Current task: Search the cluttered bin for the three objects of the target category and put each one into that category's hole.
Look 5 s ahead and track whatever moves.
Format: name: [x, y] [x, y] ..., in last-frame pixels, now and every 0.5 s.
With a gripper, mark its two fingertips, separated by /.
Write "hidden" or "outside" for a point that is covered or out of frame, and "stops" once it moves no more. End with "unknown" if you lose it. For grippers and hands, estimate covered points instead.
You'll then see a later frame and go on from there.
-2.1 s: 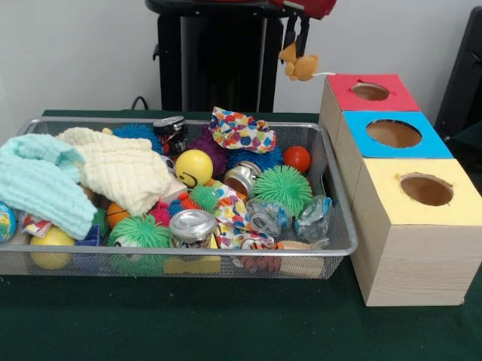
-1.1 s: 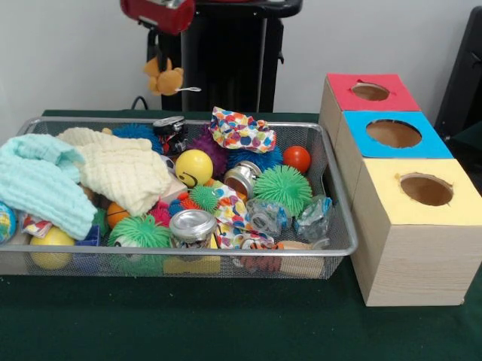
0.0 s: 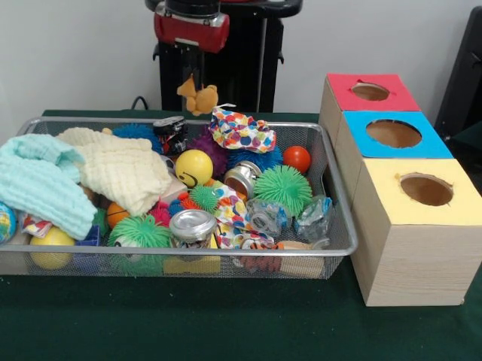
orange plush bear: [198, 98] [258, 78] [303, 72] [312, 80] [303, 84] [293, 81] [285, 73] [291, 53] [296, 53] [320, 58] [347, 63]
gripper: [182, 89]/[182, 89] [230, 72]/[230, 72] [292, 61]/[292, 61] [303, 73]/[303, 73] [295, 77]/[295, 77] [286, 74]/[286, 74] [275, 67]/[275, 67] [280, 47]/[280, 47] [283, 42]/[283, 42] [304, 47]/[304, 47] [333, 52]/[333, 52]

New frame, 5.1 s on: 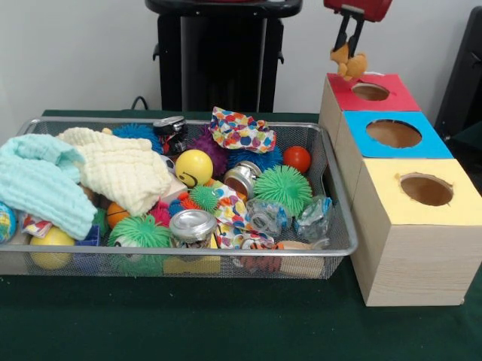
orange plush bear: [349, 64] [356, 77] [356, 88] [355, 89] [359, 89] [373, 91] [372, 94] hidden hidden hidden hidden
gripper: [339, 54]/[339, 54] [345, 65]/[345, 65] [341, 88]/[341, 88] [340, 89]/[340, 89] [345, 88]/[345, 88] [363, 90]/[363, 90] [365, 100]/[365, 100] [366, 105]/[366, 105] [371, 107]/[358, 103] [373, 94]/[359, 90] [368, 84]/[351, 78]

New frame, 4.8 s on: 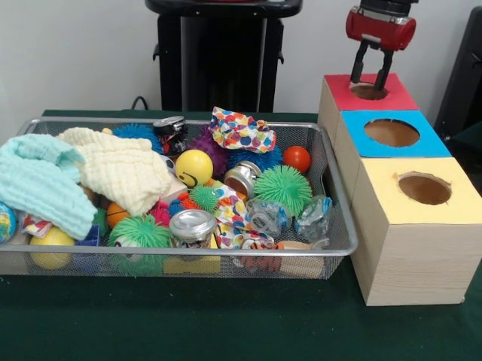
gripper: [370, 87]/[354, 82] [357, 81]/[339, 74] [298, 85]/[279, 76] [251, 86]/[234, 76] [245, 92]/[226, 83] [250, 104]/[232, 95] [256, 108]/[237, 99] [252, 112]/[233, 103] [241, 117]/[222, 108] [241, 120]/[221, 112] [237, 133]/[218, 125]

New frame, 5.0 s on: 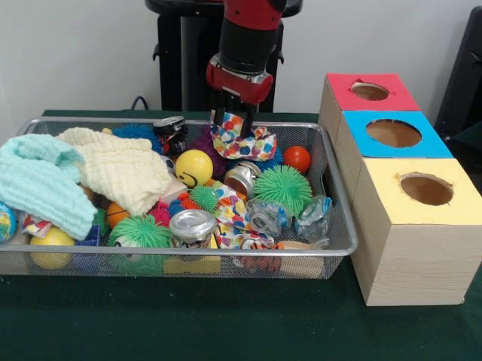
crumpled polka-dot wrapper: [242, 139] [242, 144] [242, 152] [249, 156] [257, 159] [277, 159] [304, 159] [310, 156] [302, 148] [292, 153] [293, 152]
purple spiky ball: [208, 154] [207, 157] [209, 162] [213, 163] [217, 163] [228, 165] [248, 164] [257, 160] [246, 162] [235, 161] [236, 160]
red ball: [297, 159] [297, 159] [297, 159] [297, 159] [297, 159] [299, 156] [305, 145] [309, 143] hidden hidden hidden
gripper: [237, 133]/[218, 125] [232, 152]/[213, 143] [232, 166]/[215, 159] [245, 173]/[228, 167] [255, 178]/[239, 173] [268, 179]/[251, 175] [300, 175]/[281, 172] [306, 171]/[287, 167] [289, 157]/[267, 151] [265, 150]/[242, 143] [239, 136]/[215, 128]

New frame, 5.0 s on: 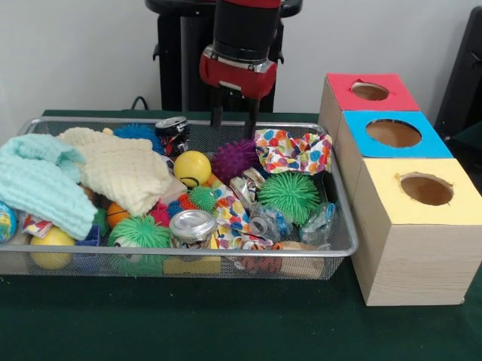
mint green cloth: [44, 183] [44, 183] [44, 183] [44, 183] [44, 183] [44, 183] [44, 183] [44, 183] [52, 187] [63, 188] [69, 189]
cream cloth: [120, 166] [120, 166] [120, 166] [120, 166] [120, 166] [120, 166] [120, 166] [121, 167] [133, 174] [149, 181] [157, 184]
crushed black can: [172, 136] [172, 136] [172, 136] [173, 136] [175, 137] [176, 137] [175, 137] [175, 137] [187, 142] [197, 146] [200, 146]
gripper: [239, 137]/[216, 129] [191, 131]/[169, 122] [137, 133]/[117, 123] [144, 142]/[124, 134] [155, 148]/[134, 141] [157, 145]/[134, 137] [125, 134]/[102, 125] [76, 143]/[56, 134] [92, 174]/[75, 166] [110, 189]/[92, 182] [118, 193]/[114, 191]

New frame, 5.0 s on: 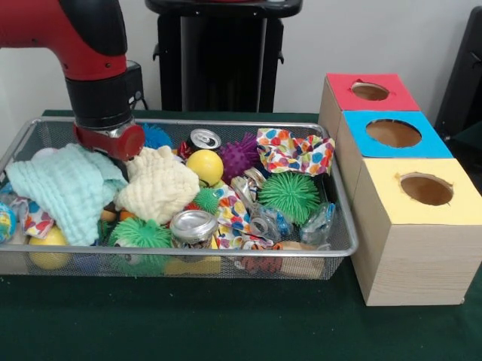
crumpled polka-dot wrapper: [295, 152] [295, 152] [295, 152] [295, 152] [296, 152] [299, 153] [308, 156] [310, 157] [309, 156] stops
mint green cloth: [69, 189] [72, 189] [78, 189] [104, 184] [137, 179] [185, 162] [224, 147] [240, 143] [230, 146] [226, 147] [222, 146]
cream cloth: [157, 184] [159, 185] [166, 188] [194, 188] [222, 182] [248, 172] [279, 156] [293, 150] [282, 150] [277, 147] [274, 143]
gripper: [118, 193]/[115, 192] [121, 193]/[121, 193] [130, 192]/[130, 192] [163, 176]/[163, 176] [203, 156]/[203, 156] [243, 139]/[243, 139] [290, 123]/[289, 123] [305, 118]/[304, 118] [281, 123]/[281, 123] [275, 124]/[255, 116] [270, 112]/[250, 104]

